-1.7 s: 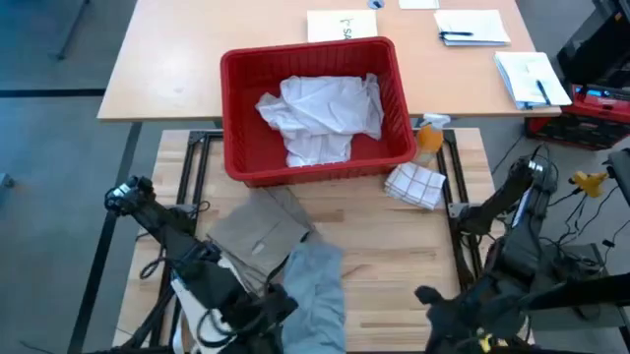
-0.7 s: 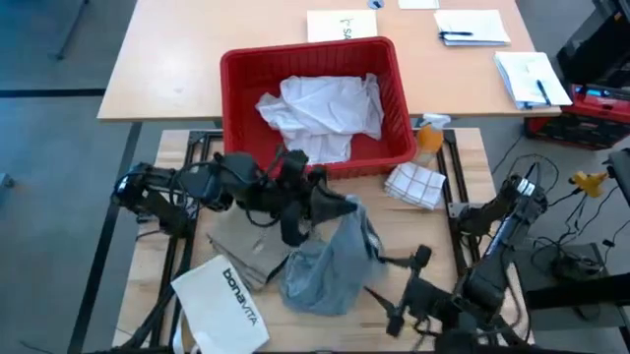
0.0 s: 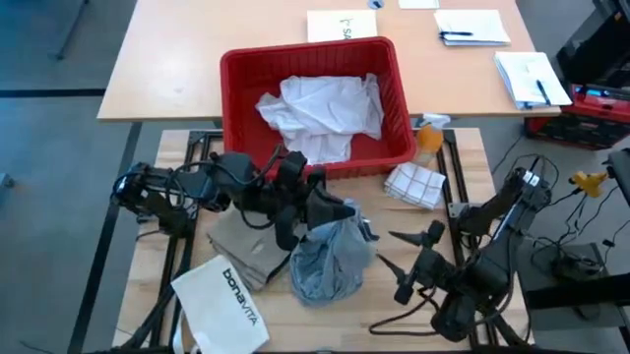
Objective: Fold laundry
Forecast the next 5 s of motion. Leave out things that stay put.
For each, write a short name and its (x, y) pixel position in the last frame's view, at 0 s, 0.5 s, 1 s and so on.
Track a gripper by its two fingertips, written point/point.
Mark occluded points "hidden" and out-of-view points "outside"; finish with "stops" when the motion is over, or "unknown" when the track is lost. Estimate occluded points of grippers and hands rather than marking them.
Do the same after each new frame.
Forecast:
blue-gray T-shirt: (332, 258) (330, 258) (330, 258) (330, 259) (330, 259) (331, 259) (335, 255) (343, 272) (345, 307) stops
left gripper: (354, 213)/(355, 209) (354, 215)/(355, 211) (354, 216)/(355, 212) (354, 218)/(355, 214) (354, 219)/(355, 215) (354, 222)/(355, 218) (346, 222)/(347, 219) (324, 272)/(326, 269) (305, 352)/(308, 350) outside outside
right gripper: (388, 232)/(376, 253) (374, 226)/(366, 247) (364, 225)/(360, 246) (364, 230)/(359, 257) (368, 234)/(361, 260) (371, 235)/(368, 249) (389, 238)/(390, 244) (416, 284)/(417, 289) (423, 349)/(425, 352) outside outside

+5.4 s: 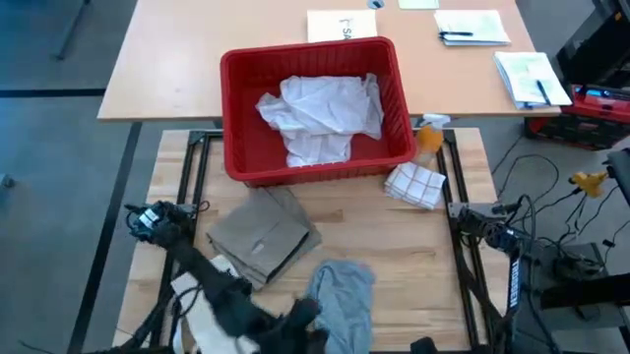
blue-gray T-shirt: (341, 309) (352, 314) (354, 315) (355, 316) (355, 314) (348, 313) (349, 315) (358, 315) (367, 315) (366, 308) (352, 289)
left gripper: outside (379, 317)/(381, 313) (376, 324)/(378, 321) (371, 335)/(373, 331) (367, 337)/(369, 333) outside outside outside outside (344, 264)/(347, 260) (327, 195)/(331, 193)
right gripper: outside (400, 292)/(397, 320) (393, 297)/(390, 323) (379, 303)/(379, 316) (393, 318)/(393, 322) outside outside outside outside (414, 278)/(417, 284) (393, 228)/(399, 241)

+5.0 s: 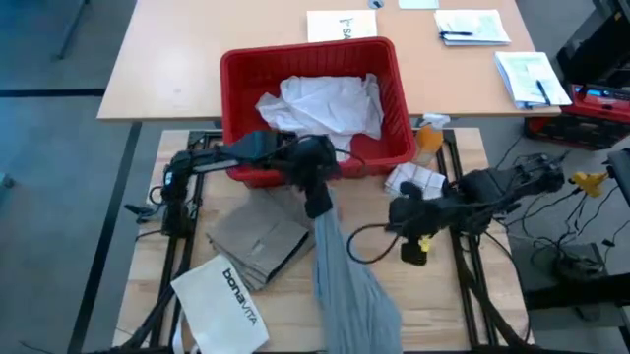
blue-gray T-shirt: (352, 289) (352, 289) (351, 290) (356, 284) (375, 270) stops
folded gray trousers: (264, 237) (263, 238) (262, 239) (261, 241) (261, 243) (261, 243) (257, 241) (249, 239) (242, 236) stops
left gripper: (328, 195)/(332, 193) (323, 202)/(327, 200) (318, 209)/(322, 207) (314, 214)/(318, 212) (306, 216)/(322, 209) (283, 238)/(299, 228) (268, 251)/(283, 239) (261, 256)/(277, 241) (253, 261)/(270, 243) (301, 275)/(312, 257) (322, 281)/(328, 270)
right gripper: (394, 228)/(400, 241) (379, 231)/(384, 241) (365, 235)/(368, 241) (369, 228)/(371, 232) (397, 206)/(399, 210) (393, 197)/(397, 207) (387, 198)/(392, 211) (381, 205)/(387, 219) (375, 212)/(382, 228) (372, 214)/(379, 231) (370, 222)/(376, 238)

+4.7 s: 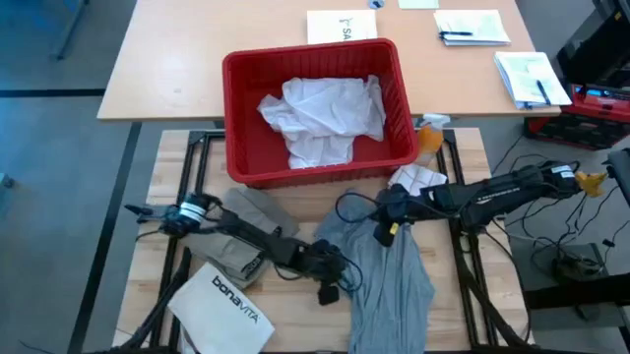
blue-gray T-shirt: (376, 269) (374, 269) (370, 270) (366, 271) (363, 272) (360, 272) (357, 273) (354, 274) (350, 274) stops
left gripper: (325, 281)/(334, 265) (320, 281)/(324, 275) (306, 283)/(309, 279) (294, 286)/(299, 279) (282, 289)/(289, 279) (270, 291)/(279, 278) (283, 278)/(293, 264) (303, 260)/(313, 245) (323, 242)/(333, 227) (314, 240)/(320, 231) (304, 238)/(308, 234)
right gripper: (371, 215)/(378, 232) (369, 228)/(375, 244) (366, 235)/(369, 242) (368, 233)/(371, 238) (372, 229)/(375, 234) (376, 225)/(379, 230) (380, 225)/(383, 233) (383, 227)/(388, 237) (386, 228)/(392, 242) (384, 235)/(389, 245) (383, 242)/(387, 248)

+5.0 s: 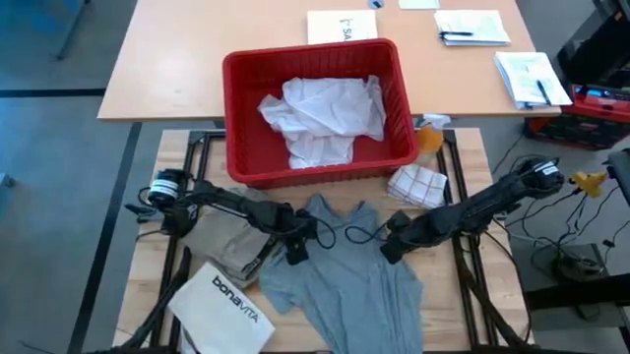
left gripper: (304, 238)/(308, 234) (304, 238)/(308, 234) (305, 238)/(309, 234) (305, 238)/(309, 234) (305, 238)/(309, 234) (305, 238)/(309, 234) (305, 238)/(309, 234) (306, 238)/(310, 233) (310, 236)/(316, 228) (333, 230)/(340, 216) (345, 227)/(350, 216)
right gripper: (383, 242)/(387, 248) (381, 244)/(384, 249) (360, 260)/(363, 264) (345, 272)/(345, 282) (353, 272)/(354, 282) (371, 267)/(374, 273) (387, 258)/(389, 263) (401, 247)/(404, 251) (411, 244)/(414, 248) (417, 251)/(420, 255) (423, 251)/(427, 256)

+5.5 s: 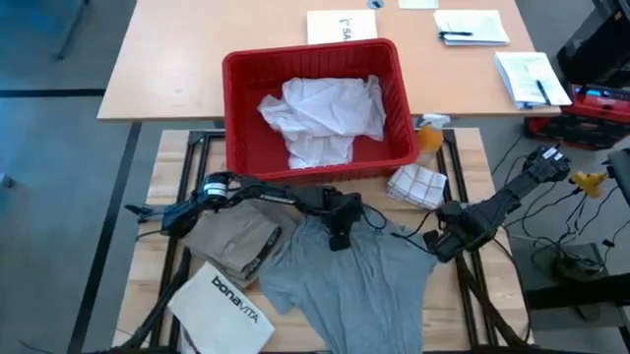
left gripper: (345, 226)/(348, 222) (345, 226)/(348, 222) (345, 226)/(348, 222) (345, 226)/(348, 222) (345, 226)/(348, 222) (344, 226)/(347, 222) (339, 227)/(344, 220) (340, 224)/(347, 215) (348, 218)/(355, 207) (350, 217)/(356, 206) (346, 217)/(352, 210)
right gripper: (427, 246)/(432, 254) (422, 238)/(432, 251) (417, 236)/(430, 249) (402, 239)/(410, 249) (394, 241)/(398, 246) (389, 230)/(392, 234) (387, 225)/(391, 231) (383, 232)/(388, 240) (377, 242)/(382, 252) (379, 246)/(384, 255) (386, 244)/(391, 253)

